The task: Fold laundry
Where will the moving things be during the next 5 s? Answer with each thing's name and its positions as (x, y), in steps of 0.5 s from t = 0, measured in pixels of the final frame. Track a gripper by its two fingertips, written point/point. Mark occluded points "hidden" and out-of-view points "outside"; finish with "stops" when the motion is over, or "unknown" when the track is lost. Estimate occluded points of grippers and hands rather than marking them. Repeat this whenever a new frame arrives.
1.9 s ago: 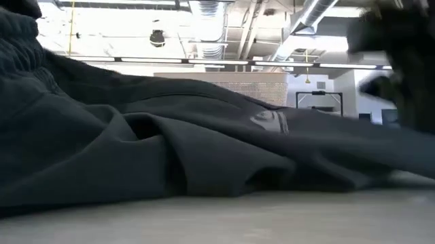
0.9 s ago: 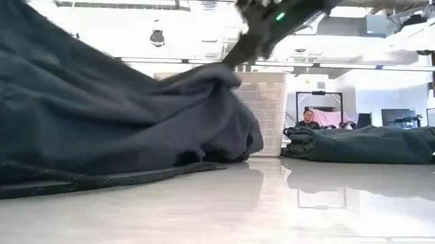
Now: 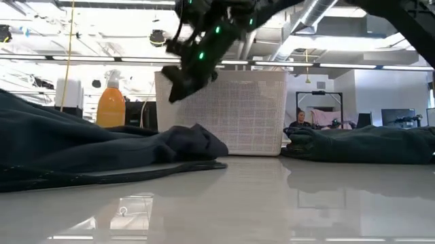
dark gray drawstring shorts: (78, 146) (76, 147) (97, 146) (111, 146) (116, 143) (123, 129) (120, 131) (118, 134) (119, 134) (122, 142) (135, 145)
left gripper: outside outside outside outside (10, 132)/(20, 129) outside (75, 91)/(85, 91) (81, 87)/(91, 87) (95, 81)/(105, 79) (80, 107)/(91, 106) (55, 141)/(67, 141)
right gripper: (169, 101)/(173, 102) (140, 115)/(144, 120) (187, 139)/(194, 142) (235, 144)/(244, 147) (271, 119)/(276, 122) (240, 82)/(246, 87) (204, 39)/(208, 47) (149, 25)/(153, 34) (104, 20)/(108, 29) (80, 42)/(84, 52) (156, 99)/(163, 105)

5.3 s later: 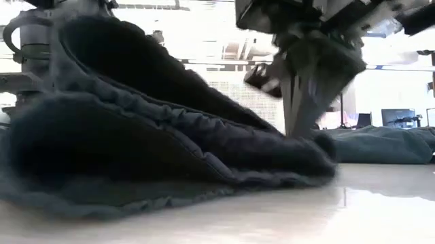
dark gray drawstring shorts: (150, 139) (141, 137) (136, 140) (146, 144) (160, 149) (165, 148) (171, 147) (165, 152) (168, 156) (199, 151) (207, 151)
left gripper: (51, 149)/(63, 149) (76, 149)/(87, 149) (52, 150)/(63, 150) (66, 122)/(75, 121) (94, 87)/(100, 85) (89, 110)/(96, 109) (84, 134)/(91, 133) (80, 143)/(88, 142) (84, 127)/(92, 125) (98, 87)/(104, 86) (132, 36)/(137, 32)
right gripper: (288, 142)/(298, 144) (197, 47)/(201, 56) (172, 103)/(182, 107) (203, 99)/(214, 102) (243, 69)/(253, 75) (247, 62)/(255, 66) (251, 54)/(258, 58) (224, 91)/(233, 95) (228, 135)/(239, 140) (308, 147)/(320, 150) (322, 106)/(326, 108)

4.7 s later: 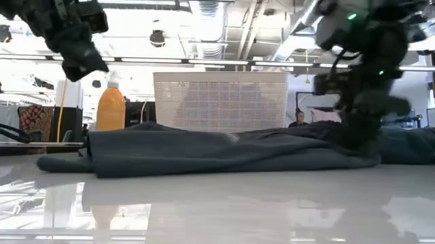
dark gray drawstring shorts: (211, 150) (207, 151) (206, 152) (200, 152) (191, 149) (187, 146) (180, 136) (180, 139) (180, 141) (173, 143) (167, 142)
left gripper: (104, 72)/(109, 70) (126, 79)/(132, 76) (114, 159)/(126, 156) (100, 165)/(113, 161) (71, 129)/(79, 128) (66, 106)/(73, 104) (94, 52)/(102, 50) (87, 68)/(95, 66) (82, 70)/(90, 68) (74, 67)/(82, 65) (66, 58)/(74, 55)
right gripper: (340, 152)/(352, 155) (320, 93)/(325, 96) (314, 83)/(319, 87) (318, 123)/(324, 127) (333, 158)/(340, 160) (322, 123)/(328, 126) (258, 75)/(261, 82) (122, 130)/(132, 137) (68, 122)/(73, 127) (101, 163)/(109, 168) (110, 99)/(118, 105)

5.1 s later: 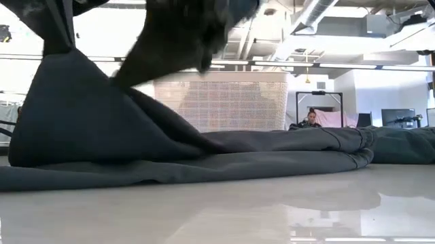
dark gray drawstring shorts: (167, 142) (167, 153) (167, 151) (165, 151) (165, 151) (165, 154) (166, 158) (173, 155) (190, 144) (207, 132) (207, 125)
left gripper: (64, 56)/(73, 53) (67, 54)/(71, 47) outside outside (49, 44)/(56, 41) (70, 53)/(77, 50) (97, 63)/(103, 60) (129, 78)/(135, 75) (167, 99)/(173, 96) (205, 120)/(212, 116) (169, 108)/(175, 104)
right gripper: (111, 81)/(118, 87) (263, 90)/(268, 95) (284, 119)/(293, 122) (282, 131)/(293, 134) (269, 117)/(287, 126) (272, 118)/(288, 127) (281, 125)/(292, 130) (280, 117)/(288, 121) (266, 89)/(275, 92) (253, 61)/(261, 63) (243, 37)/(251, 39)

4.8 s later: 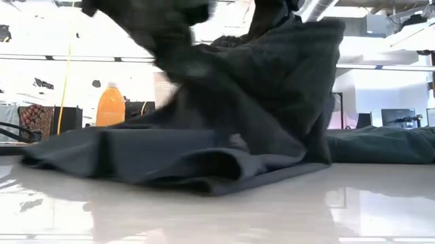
dark gray drawstring shorts: (217, 125) (194, 124) (201, 118) (217, 112) (197, 114) (177, 115) (193, 116) (238, 115) (212, 117) (187, 118) (146, 127)
left gripper: (228, 132)/(236, 129) (114, 84)/(119, 80) (172, 100)/(177, 96) (227, 123)/(232, 118) (168, 120)/(173, 116) (109, 117)/(113, 114) (141, 140)/(146, 136) (203, 149)/(209, 145) (156, 144)/(162, 141) (110, 139)/(115, 136) (89, 117)/(94, 113)
right gripper: (245, 44)/(253, 46) (237, 27)/(245, 29) outside outside outside (205, 33)/(213, 34) outside outside outside (187, 30)/(196, 34) (133, 50)/(142, 56)

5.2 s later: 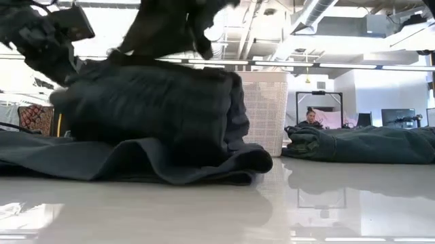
dark gray drawstring shorts: (136, 129) (129, 136) (124, 137) (119, 139) (116, 140) (116, 140) (114, 140) (129, 135) (204, 122) (293, 107) (364, 95)
left gripper: (88, 96)/(95, 92) (119, 73)/(124, 68) (86, 88)/(93, 84) (54, 103)/(63, 99) (81, 82)/(62, 97) (79, 84)/(44, 113) (72, 96)/(46, 140) (120, 101)/(105, 143) (201, 88)/(190, 120) (285, 71)/(279, 93) (353, 58)/(350, 71)
right gripper: (116, 53)/(124, 60) (171, 23)/(177, 26) (192, 44)/(198, 51) (212, 66)/(220, 76) (230, 89)/(243, 104) (229, 100)/(250, 127) (217, 111)/(235, 152) (203, 118)/(215, 148) (251, 103)/(260, 124) (313, 83)/(323, 97) (364, 68)/(372, 76)

